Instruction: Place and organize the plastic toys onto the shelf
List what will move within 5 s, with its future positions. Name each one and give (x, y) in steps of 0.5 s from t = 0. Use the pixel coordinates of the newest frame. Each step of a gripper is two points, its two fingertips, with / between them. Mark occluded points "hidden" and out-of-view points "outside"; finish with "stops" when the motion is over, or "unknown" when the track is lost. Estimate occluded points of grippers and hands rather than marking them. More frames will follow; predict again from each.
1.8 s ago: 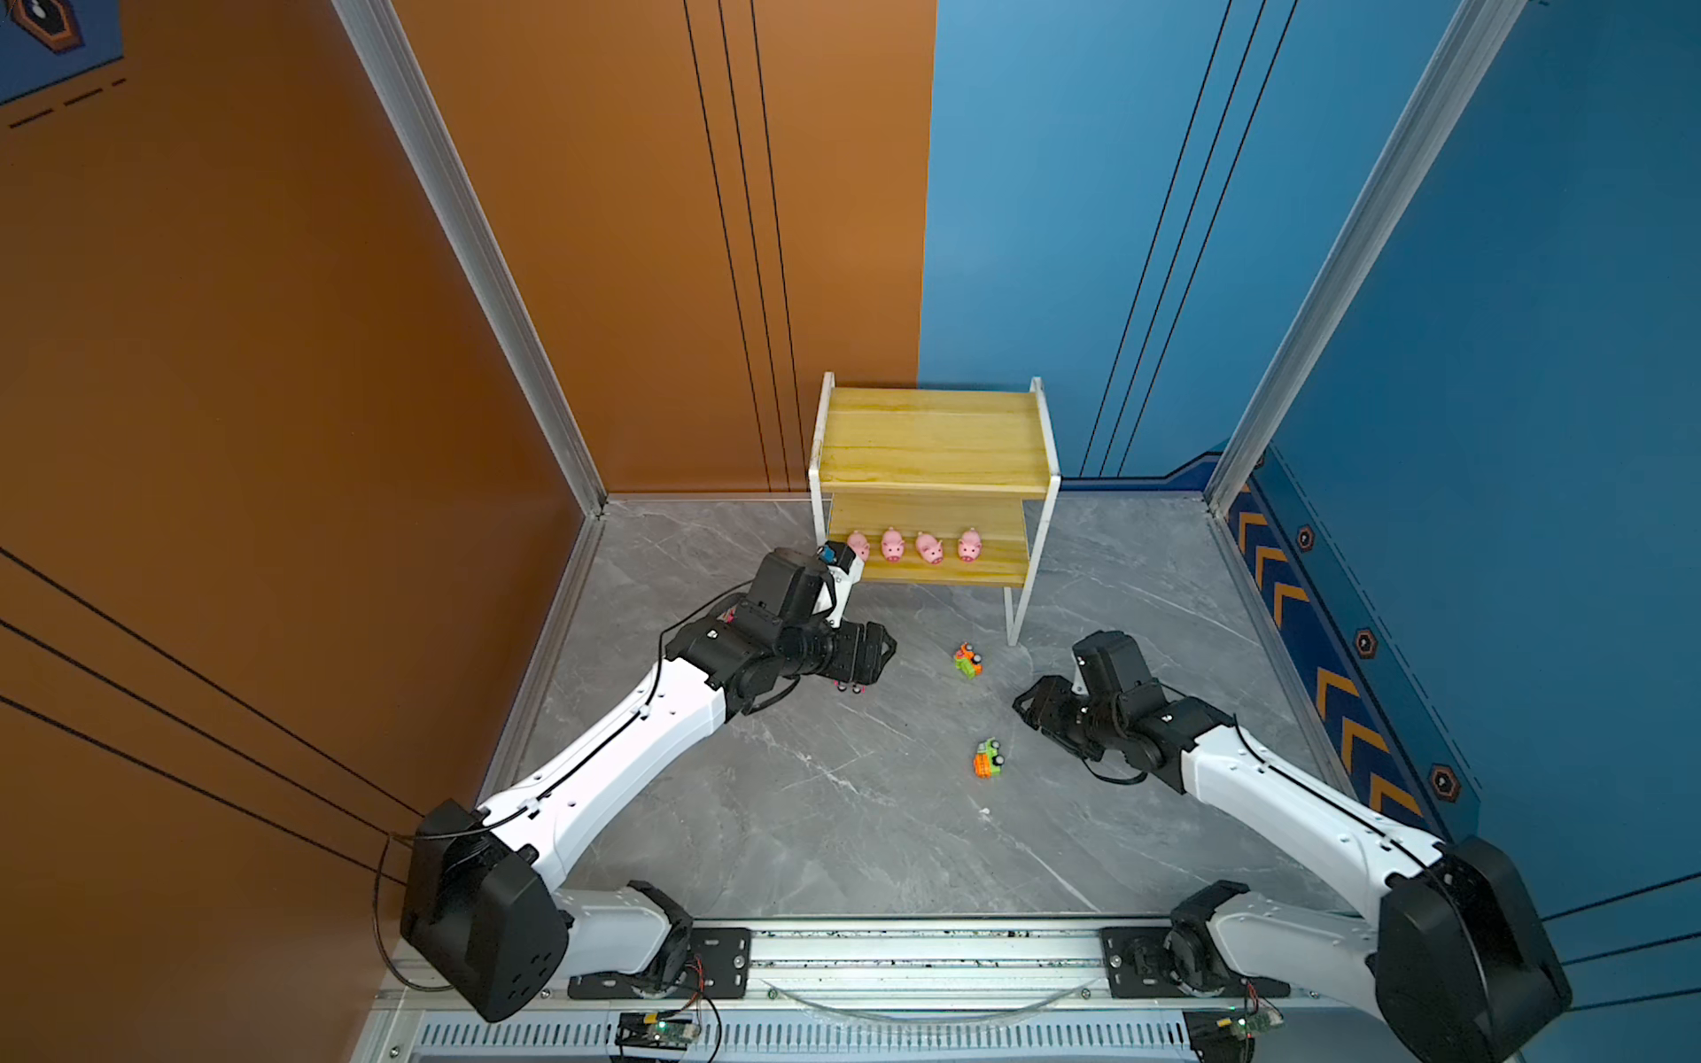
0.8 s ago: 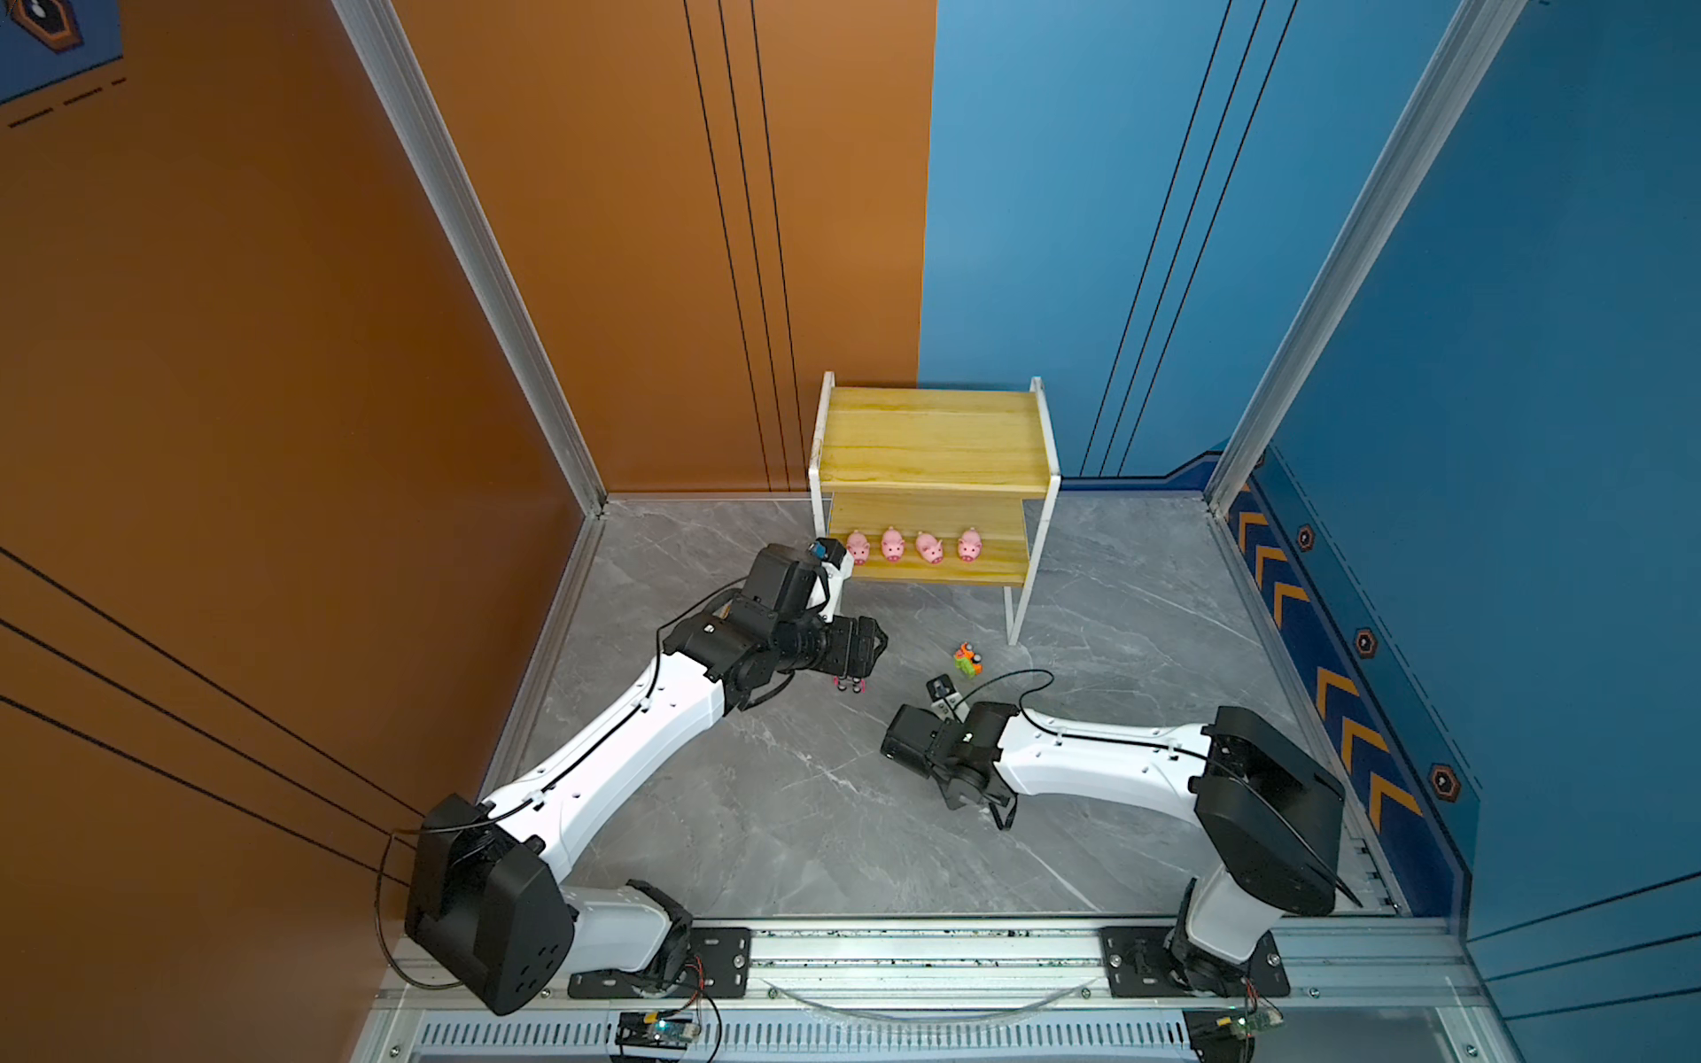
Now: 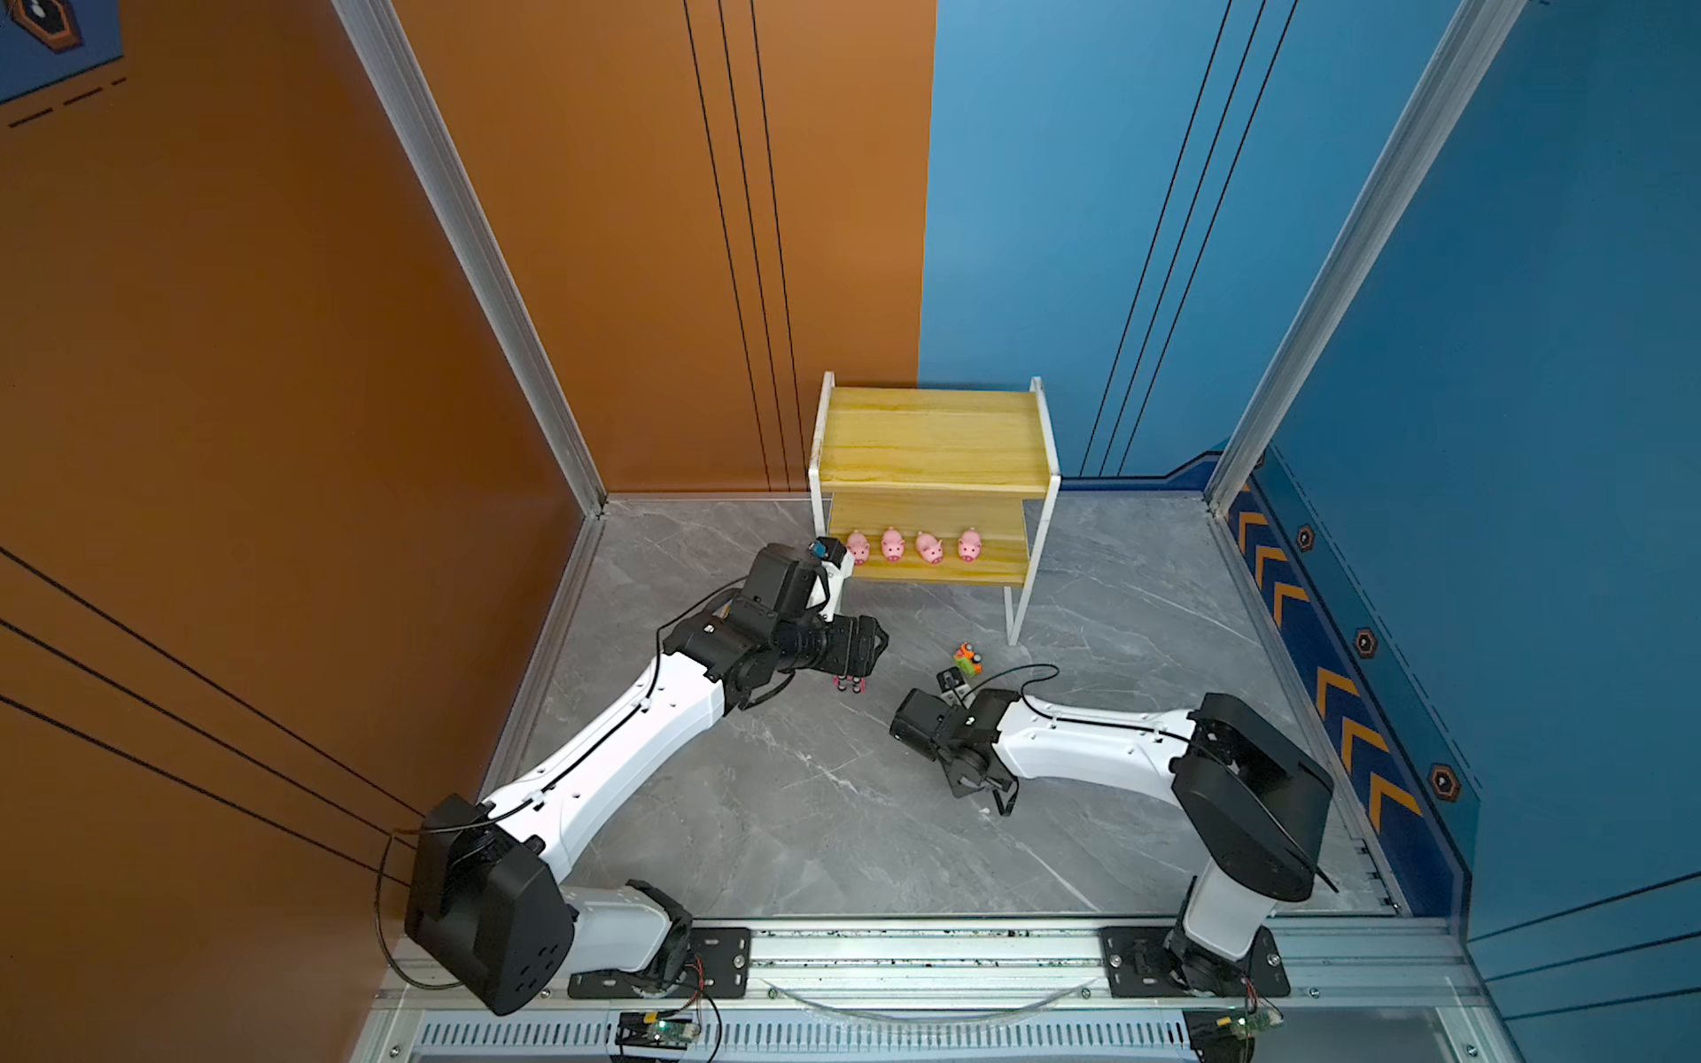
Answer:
robot's right gripper: (974, 763)/(1003, 751) (999, 766)/(1022, 758) (1013, 766)/(1042, 760) (1023, 771)/(1055, 767) (1022, 781)/(1057, 776) (1035, 772)/(1070, 771) (1061, 756)/(1098, 759) (1073, 728)/(1112, 734) (1038, 729)/(1080, 734) (1038, 742)/(1075, 750) (1038, 745)/(1064, 750)

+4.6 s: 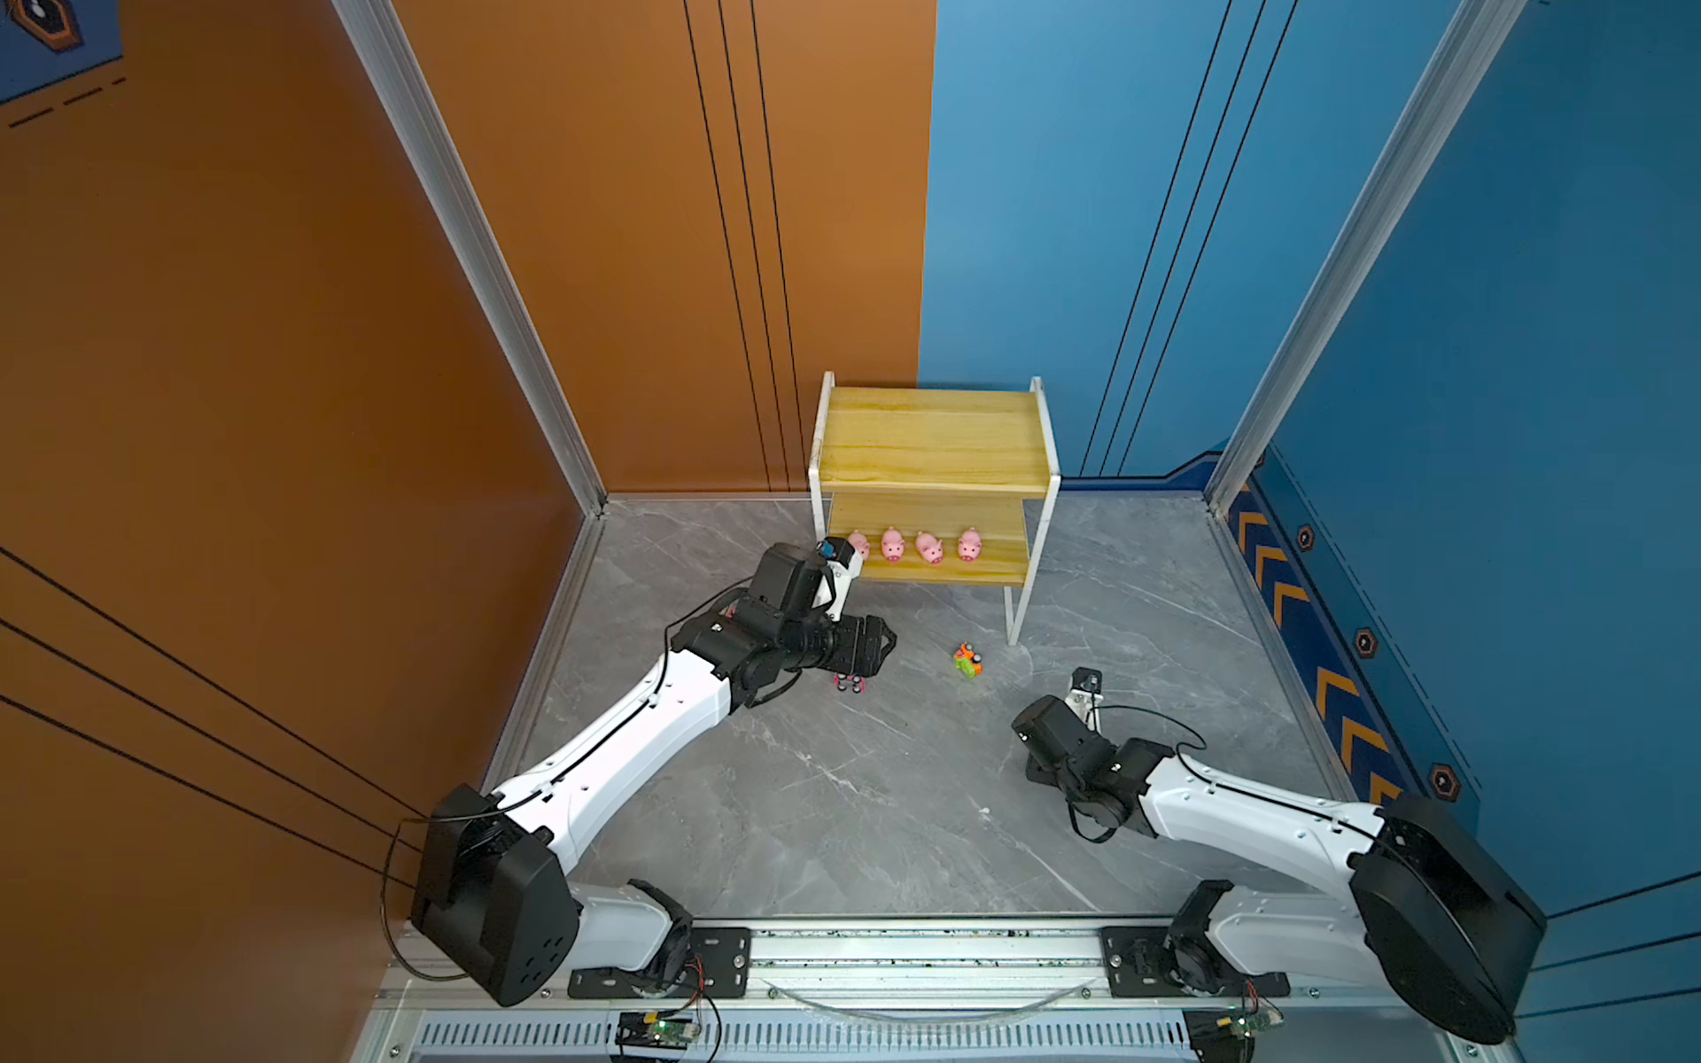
green toy truck with orange drum: hidden hidden hidden (1078, 624) (1069, 516) (1021, 454) hidden hidden hidden hidden hidden
robot's right gripper: (1039, 741)/(1075, 749) (1040, 744)/(1063, 748) (1044, 735)/(1063, 738) (1062, 633)/(1085, 633) (1048, 513)/(1073, 510) (1011, 469)/(1035, 466) (1014, 466)/(1037, 464) (1013, 465)/(1035, 463) (1004, 466)/(1036, 463) (999, 459)/(1041, 456) (990, 441)/(1040, 437)

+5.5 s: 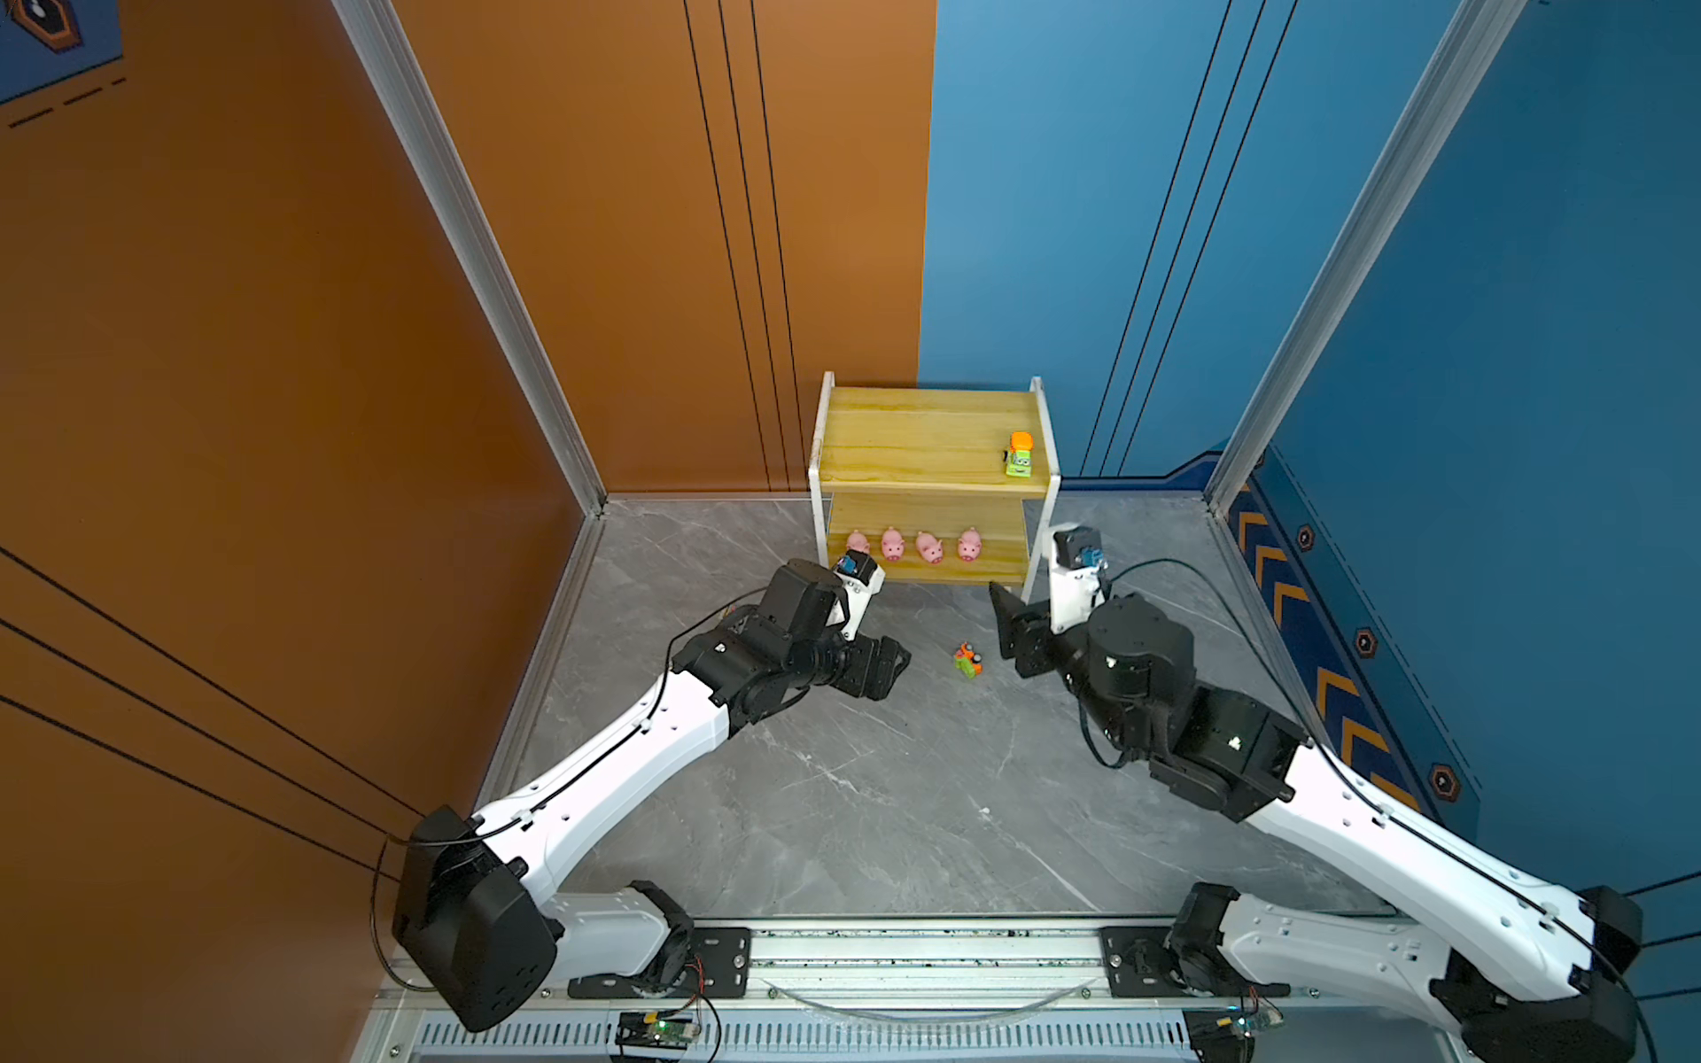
pink toy truck: hidden (850, 680) (850, 680) hidden (848, 680) hidden (880, 702) (880, 702) (880, 702) (880, 704) (866, 715)
robot's left gripper: (858, 639)/(908, 660) (776, 679)/(826, 672) (765, 685)/(811, 667) (766, 684)/(811, 665) (769, 681)/(813, 663) (763, 678)/(806, 658) (755, 675)/(797, 655) stops
robot's right gripper: (991, 587)/(1046, 572) (873, 748)/(907, 718) (831, 697)/(862, 670) (829, 687)/(858, 662) (830, 683)/(845, 670) (856, 707)/(872, 692) (837, 712)/(864, 686) (837, 744)/(869, 712) (871, 701)/(904, 688) (879, 690)/(906, 684) (862, 705)/(888, 696)

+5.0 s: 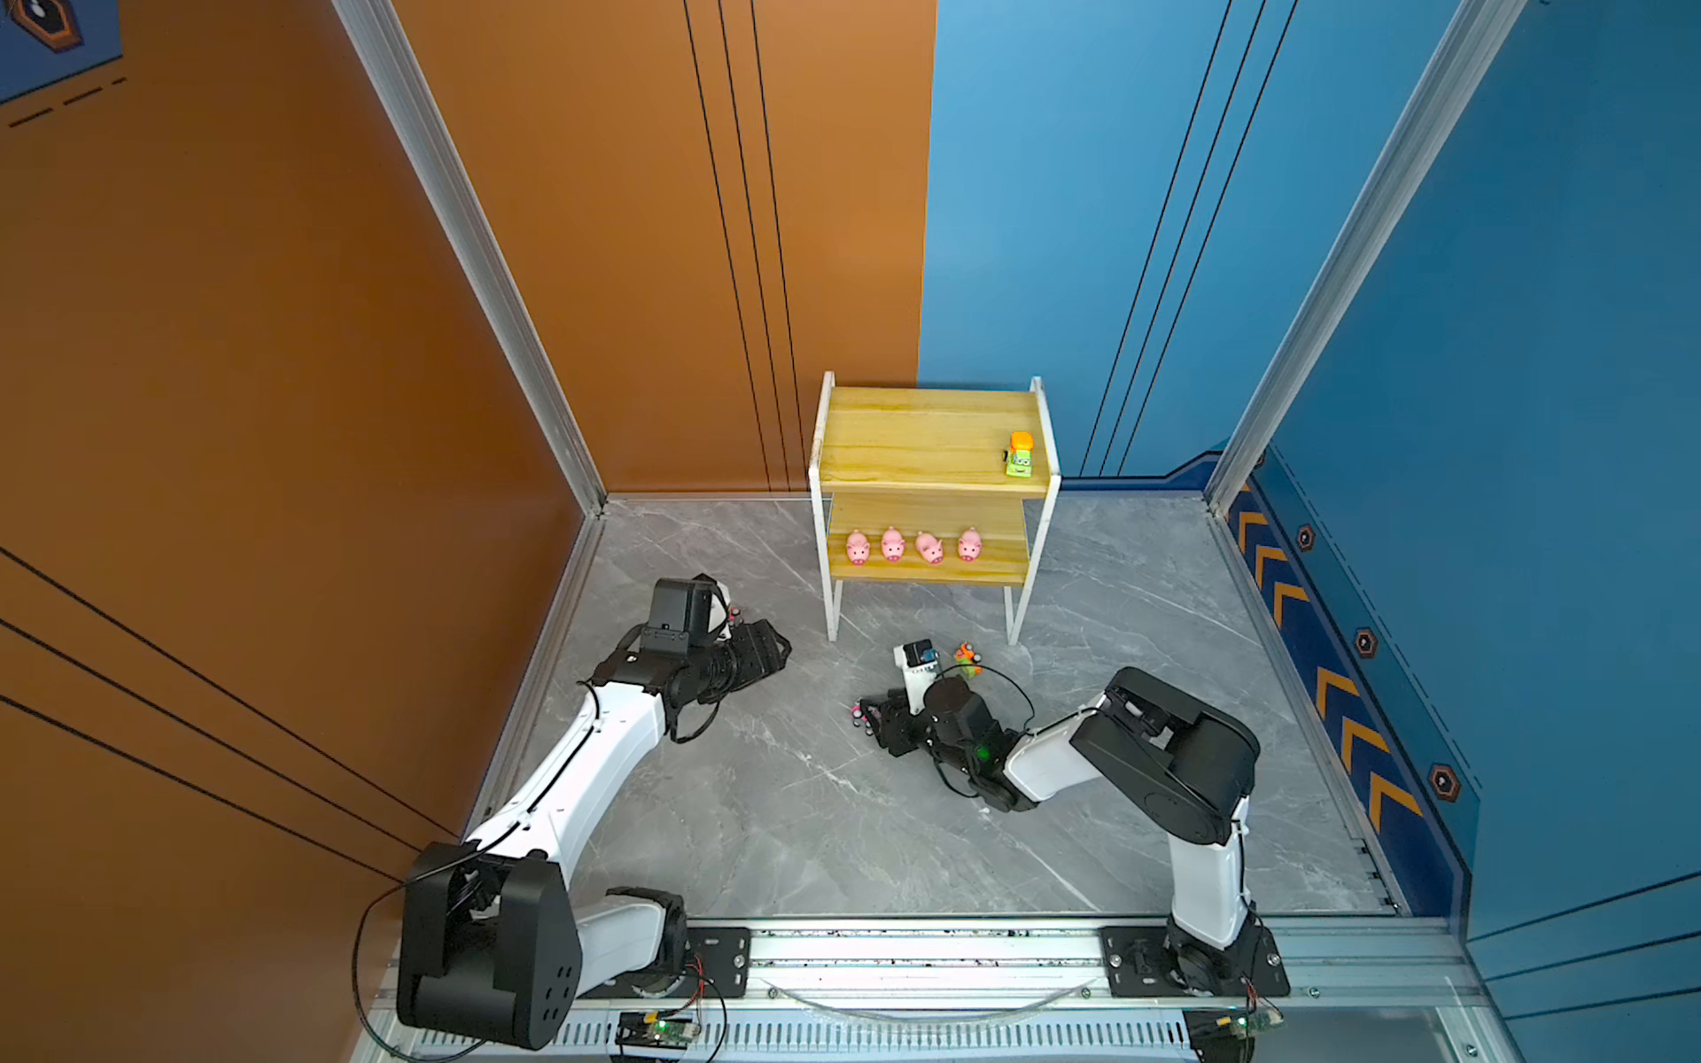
pink toy truck: (866, 715) (860, 724) (862, 727) (886, 673) (923, 582) (960, 491) hidden hidden hidden hidden hidden
robot's left gripper: (748, 668)/(790, 647) (749, 669)/(790, 648) (749, 669)/(791, 648) (749, 669)/(791, 648) (752, 666)/(793, 646) (772, 625)/(817, 612) (794, 617)/(843, 616) (795, 628)/(844, 628) stops
robot's right gripper: (862, 705)/(888, 696) (847, 732)/(873, 716) (852, 736)/(868, 726) (851, 723)/(866, 713) (874, 659)/(892, 648) (946, 511)/(969, 504) (947, 444)/(970, 441) (970, 445)/(992, 444) (968, 448)/(989, 447) (961, 453)/(983, 452) (955, 436)/(994, 434)

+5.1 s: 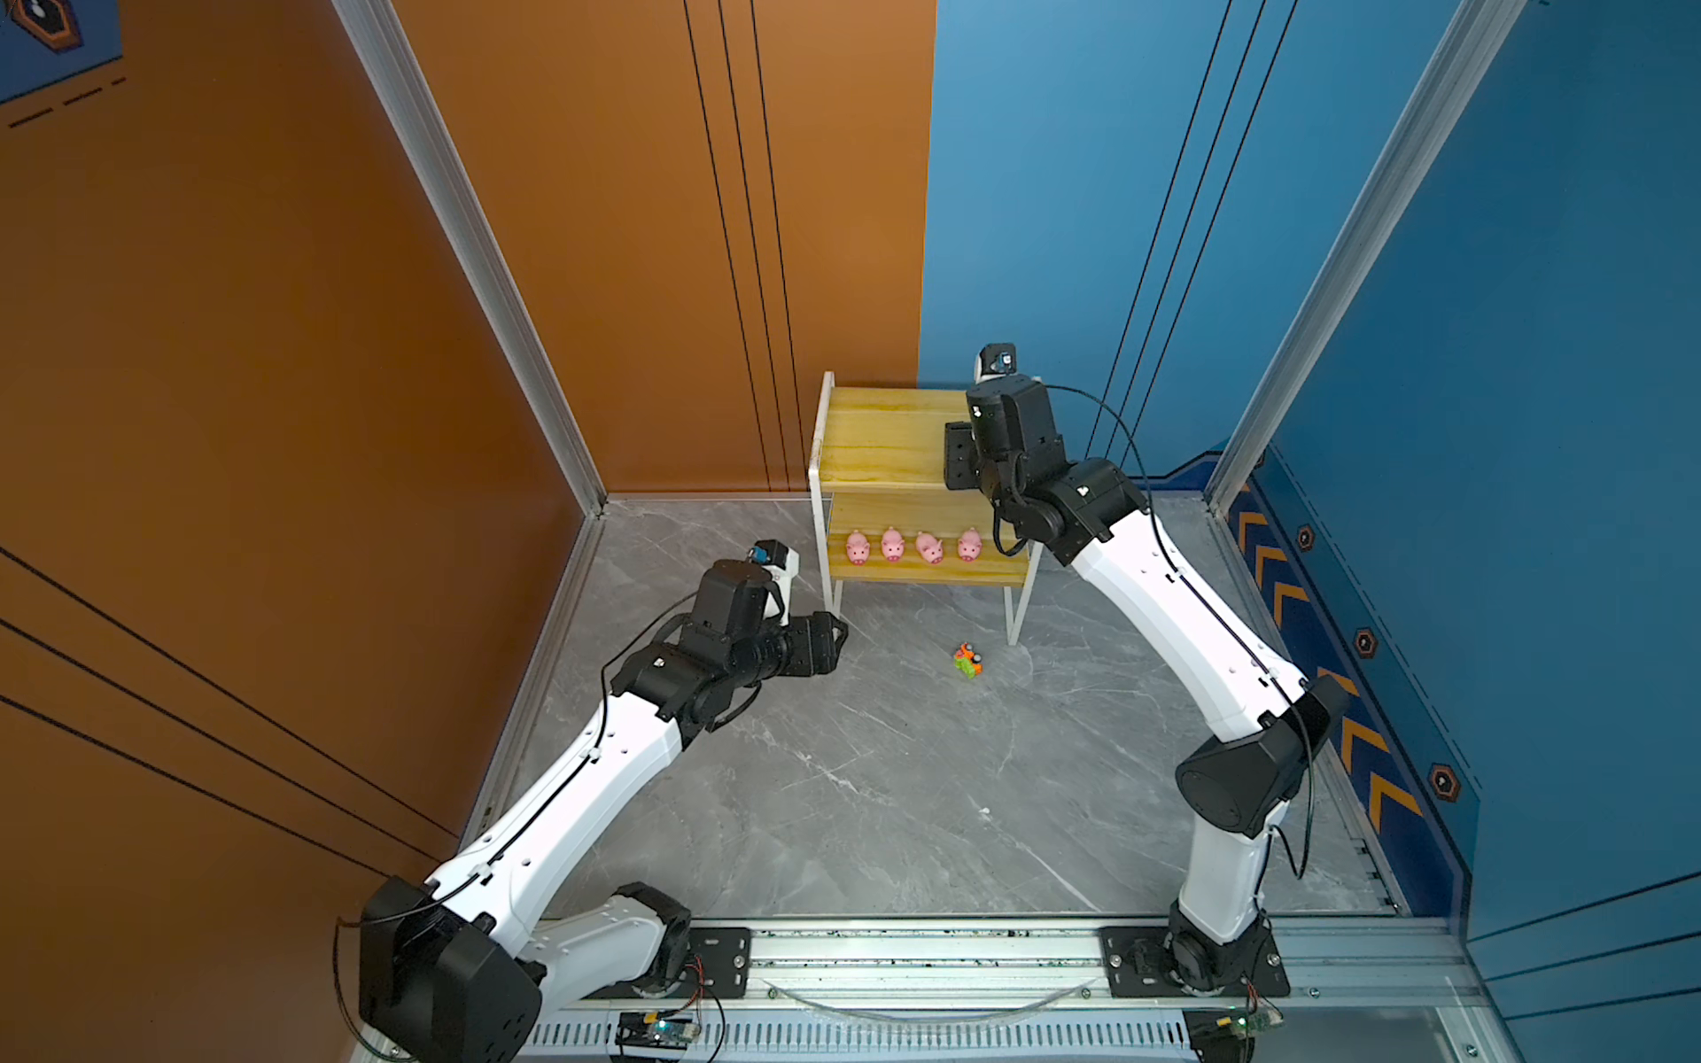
orange toy truck with green bed: (967, 659) (967, 659) (967, 659) (967, 659) (967, 659) (967, 659) (954, 679) (941, 699) (935, 716) (956, 720) (974, 723)
robot's left gripper: (797, 631)/(847, 631) (797, 638)/(848, 638) (813, 658)/(864, 661) (802, 651)/(853, 653) stops
robot's right gripper: (953, 433)/(996, 431) (962, 461)/(1024, 452) (971, 698)/(1020, 684) (944, 707)/(988, 694) (946, 698)/(987, 686) (951, 676)/(987, 666) (953, 668)/(975, 661) (936, 683)/(951, 678) (929, 730)/(943, 731) (951, 720)/(961, 733) (983, 712)/(990, 732)

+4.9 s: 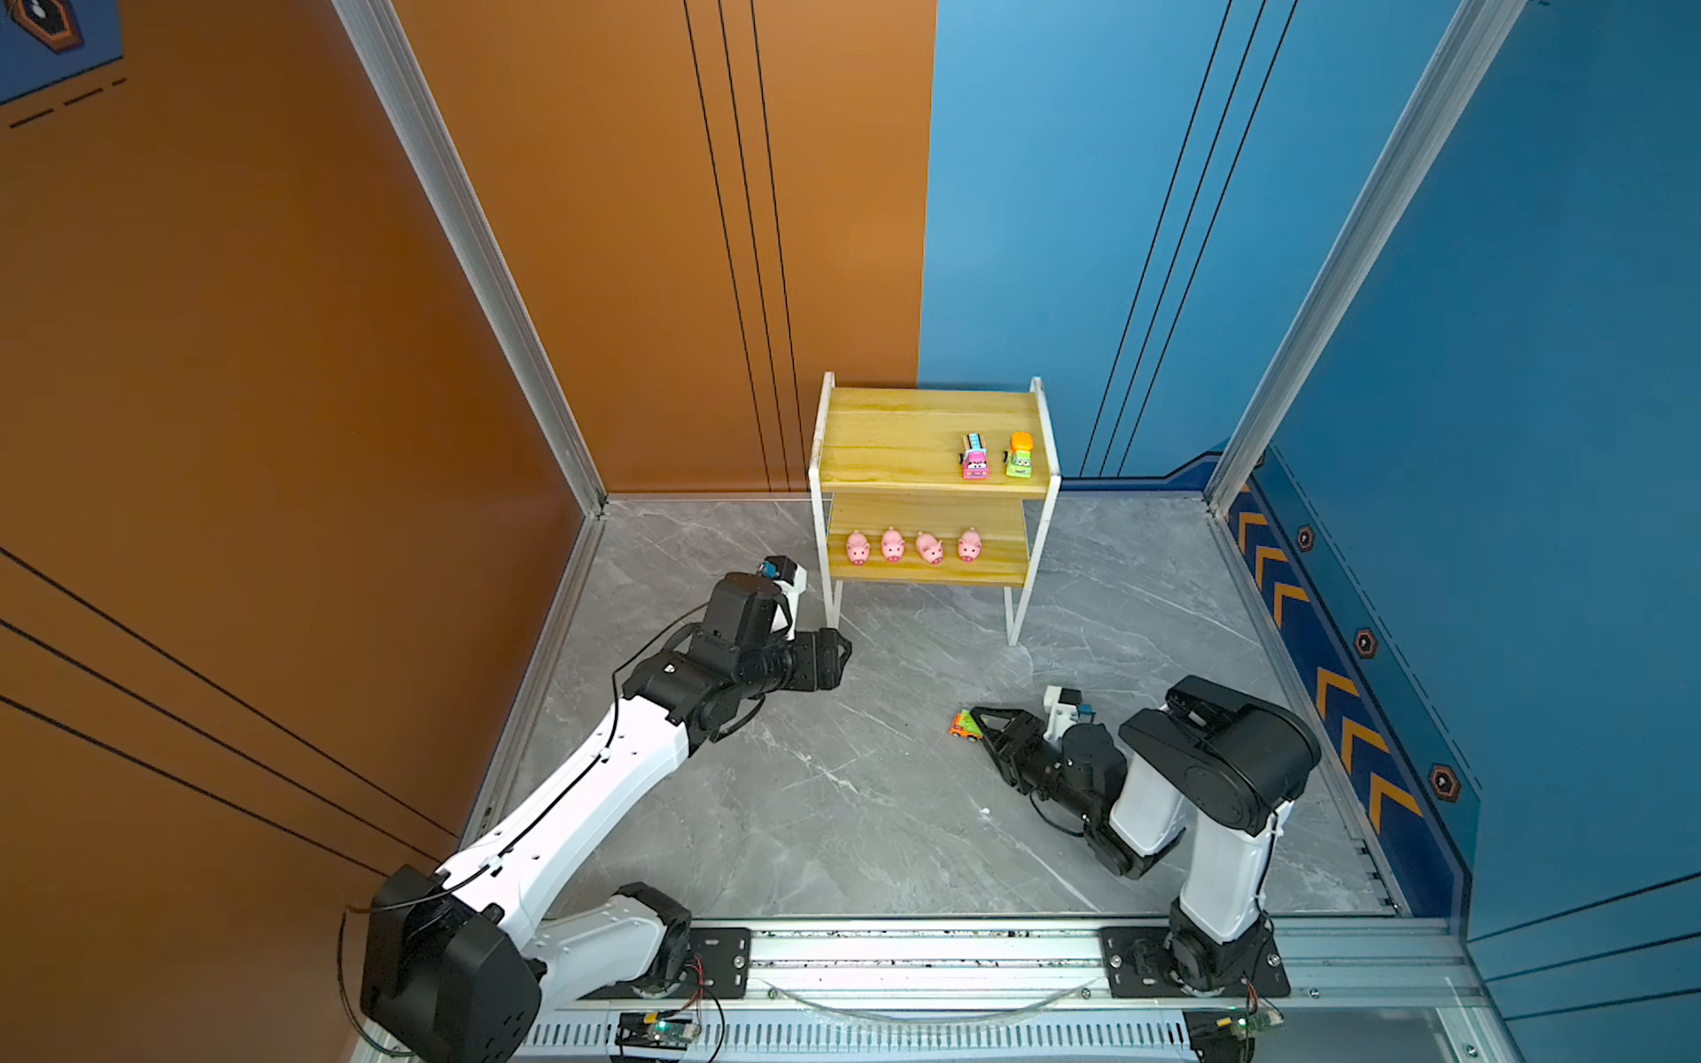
robot's right gripper: (975, 713)/(982, 732) (1014, 693)/(1019, 716) (1028, 667)/(1045, 692) (1035, 713)/(1058, 737) (999, 740)/(1025, 765) (979, 715)/(1001, 742) (982, 703)/(1002, 731) (972, 688)/(991, 717) (951, 668)/(970, 697) (969, 666)/(988, 695) (961, 724)/(985, 751)

